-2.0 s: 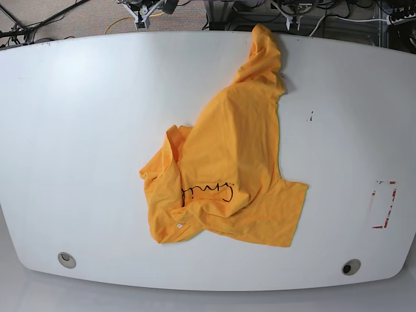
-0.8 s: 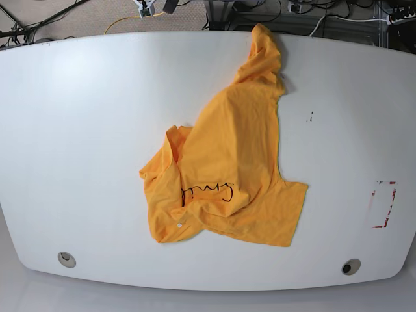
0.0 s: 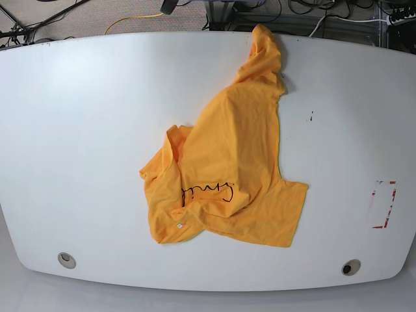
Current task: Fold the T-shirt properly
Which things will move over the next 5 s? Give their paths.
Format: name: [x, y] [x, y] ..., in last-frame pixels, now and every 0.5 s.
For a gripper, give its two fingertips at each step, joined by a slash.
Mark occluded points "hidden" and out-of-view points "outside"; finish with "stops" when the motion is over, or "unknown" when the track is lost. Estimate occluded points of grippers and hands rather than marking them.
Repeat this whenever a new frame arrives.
orange T-shirt: [230, 165] [230, 165] [230, 165] [230, 165] [230, 165] [230, 165] [230, 165] [230, 165] [239, 161] [241, 159] [242, 157]
robot's left gripper: outside [346, 8]/[330, 6] [352, 22]/[323, 18] [335, 31]/[306, 26] [317, 59]/[287, 54] [317, 70]/[288, 65] [318, 74]/[288, 68] [317, 74]/[287, 68] [314, 74]/[285, 69] [306, 88]/[275, 83] [304, 84]/[273, 79]
robot's right gripper: outside [146, 2]/[133, 3] [133, 48]/[120, 49] [142, 95]/[123, 97] [143, 158]/[123, 161] [146, 210]/[129, 210] [153, 230]/[137, 230] [163, 210]/[147, 209] [169, 209]/[168, 209] [170, 202]/[169, 202] [170, 198]/[169, 198]

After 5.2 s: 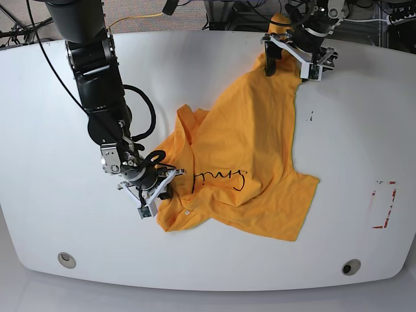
orange T-shirt: [243, 156] [238, 161] [234, 166] [232, 175] [249, 205] [272, 232] [269, 217] [241, 168] [232, 144] [236, 138] [241, 132]
robot's left gripper: [304, 81]/[273, 77] [301, 73]/[277, 69] [301, 85]/[300, 84] [358, 134]/[357, 133] [400, 197]/[398, 197] outside [394, 194]/[393, 194] [375, 124]/[374, 124] [374, 99]/[373, 99] [371, 94]/[370, 93] [375, 86]/[374, 85]
robot's right gripper: [170, 198]/[169, 199] [170, 198]/[169, 198] [152, 206]/[151, 206] [119, 236]/[118, 237] [106, 273]/[105, 273] outside [72, 244]/[71, 244] [90, 153]/[89, 153] [99, 114]/[96, 114] [123, 142]/[99, 145] [163, 178]/[141, 182]

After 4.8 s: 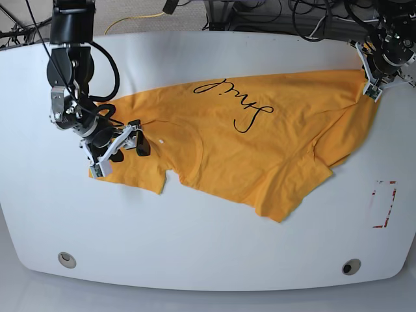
orange T-shirt: [239, 133] [243, 131] [244, 130] [244, 131] [244, 131] [243, 131] [243, 131] [243, 131] [237, 133] [231, 128] [226, 123]
robot's left gripper: [371, 86]/[370, 85] [375, 85]/[374, 85] [370, 85]/[369, 84] [365, 84]/[365, 84] [365, 83]/[365, 82] [365, 82]/[364, 82] [365, 82]/[364, 82] [357, 81]/[357, 81] [365, 85]/[364, 85] [359, 93]/[359, 92] [382, 110]/[358, 93]
robot's right gripper: [146, 161]/[123, 166] [177, 192]/[156, 196] [192, 183]/[171, 187] [207, 180]/[186, 185] [210, 181]/[189, 187] [224, 175]/[203, 183] [221, 175]/[205, 180] [205, 182]/[205, 182] [182, 187]/[181, 187] [160, 155]/[159, 155] [150, 156]/[149, 156]

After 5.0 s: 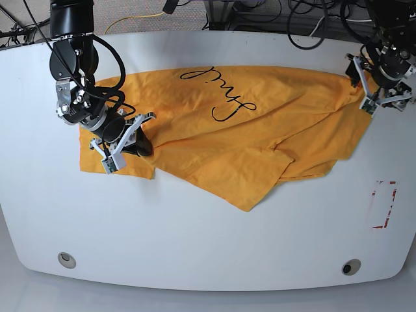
robot's left gripper: [382, 110]/[358, 93] [407, 86]/[382, 76] outside/[405, 61] [413, 55]/[394, 59] [405, 61]/[388, 65] [405, 63]/[387, 67] [404, 60]/[386, 65] [411, 67]/[391, 70] [405, 77]/[383, 76] [392, 79]/[376, 76] [397, 84]/[396, 84]
robot's right gripper: [150, 156]/[149, 156] [155, 156]/[154, 156] [158, 149]/[157, 149] [160, 148]/[159, 149] [160, 148]/[159, 149] [160, 147]/[159, 147] [160, 146]/[159, 147] [160, 146]/[159, 147] [163, 145]/[162, 146] [163, 145]/[162, 146] [160, 144]/[159, 144]

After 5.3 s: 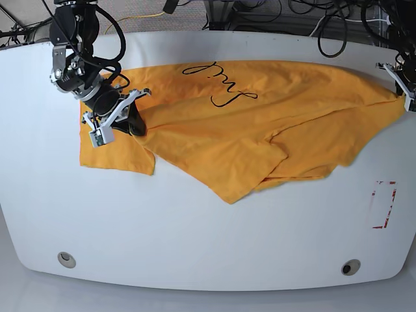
orange T-shirt: [235, 121] [216, 130] [197, 139] [208, 181] [227, 232] [239, 265] [226, 223] [227, 185] [231, 159] [231, 151] [230, 149]
robot's left gripper: [403, 100]/[402, 99] [382, 104]/[382, 103] [350, 157]/[349, 156] [383, 235]/[383, 235] [407, 301]/[406, 301] outside outside outside [388, 107]/[387, 106] [385, 93]/[384, 93] [383, 84]/[382, 84]
robot's right gripper: [143, 135]/[142, 135] [130, 118]/[129, 118] [107, 166]/[106, 166] [83, 238]/[82, 238] outside outside [75, 261]/[74, 261] [96, 170]/[95, 171] [110, 118]/[109, 118] [116, 94]/[107, 98] [124, 114]/[105, 120]

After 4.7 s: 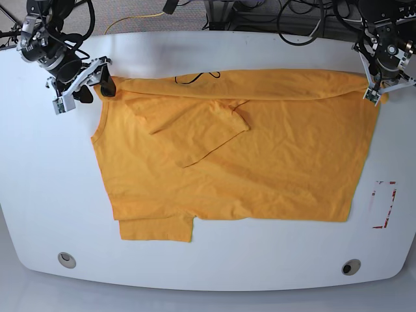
robot's left gripper: [384, 87]/[383, 87] [383, 85]/[382, 85] [383, 85]/[383, 85] [383, 86]/[382, 85] [383, 86]/[382, 85] [383, 86]/[382, 86] [386, 103]/[385, 102] [387, 126]/[387, 125] [378, 126]/[377, 126] [388, 136]/[372, 130] [401, 127]/[383, 124]
robot's right gripper: [113, 98]/[94, 103] [148, 128]/[129, 136] [157, 128]/[137, 135] [158, 128]/[138, 134] [157, 129]/[148, 132] [153, 123]/[152, 123] [137, 104]/[137, 104] [116, 108]/[116, 108] [116, 113]/[115, 113] [123, 99]/[100, 105] [116, 71]/[94, 75]

